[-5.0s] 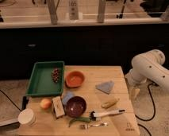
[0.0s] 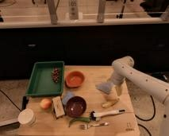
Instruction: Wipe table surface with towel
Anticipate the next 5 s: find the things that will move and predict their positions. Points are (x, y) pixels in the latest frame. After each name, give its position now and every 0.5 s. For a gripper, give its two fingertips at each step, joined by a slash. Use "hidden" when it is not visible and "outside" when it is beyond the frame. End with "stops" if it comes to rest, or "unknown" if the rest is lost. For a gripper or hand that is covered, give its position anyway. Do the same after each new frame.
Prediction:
robot's right gripper: (118, 97)/(107, 83) (117, 96)/(106, 84) (117, 96)/(106, 84) (117, 96)/(105, 85) (117, 96)/(105, 85) (117, 96)/(104, 86) (116, 97)/(104, 86) (116, 96)/(103, 86) (116, 96)/(103, 87) (115, 96)/(103, 88) (114, 96)/(104, 88)

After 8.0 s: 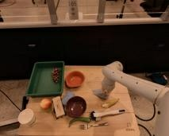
blue-gray folded towel: (101, 94) (101, 93) (101, 93) (103, 91) (105, 87) (99, 85) (96, 90) (101, 94) (106, 90) (102, 84) (96, 87)
robot's right gripper: (105, 96)/(104, 95) (104, 95)/(103, 95) (105, 95)/(104, 94) (107, 94)/(106, 93) (109, 88)/(108, 87) (103, 85)/(102, 84) (99, 90)/(98, 90) (105, 95)/(104, 95) (111, 90)/(110, 90) (106, 85)/(105, 85) (99, 88)/(98, 88)

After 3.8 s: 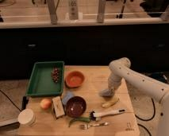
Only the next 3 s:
blue-gray folded towel: (107, 93) (104, 87) (97, 85) (97, 92) (105, 94) (106, 89) (106, 85)
robot's right gripper: (111, 93)/(110, 93) (109, 86)/(108, 85) (101, 86)/(100, 85) (100, 93)/(99, 93) (109, 95)/(108, 94) (113, 88)/(112, 87) (107, 85)/(106, 85)

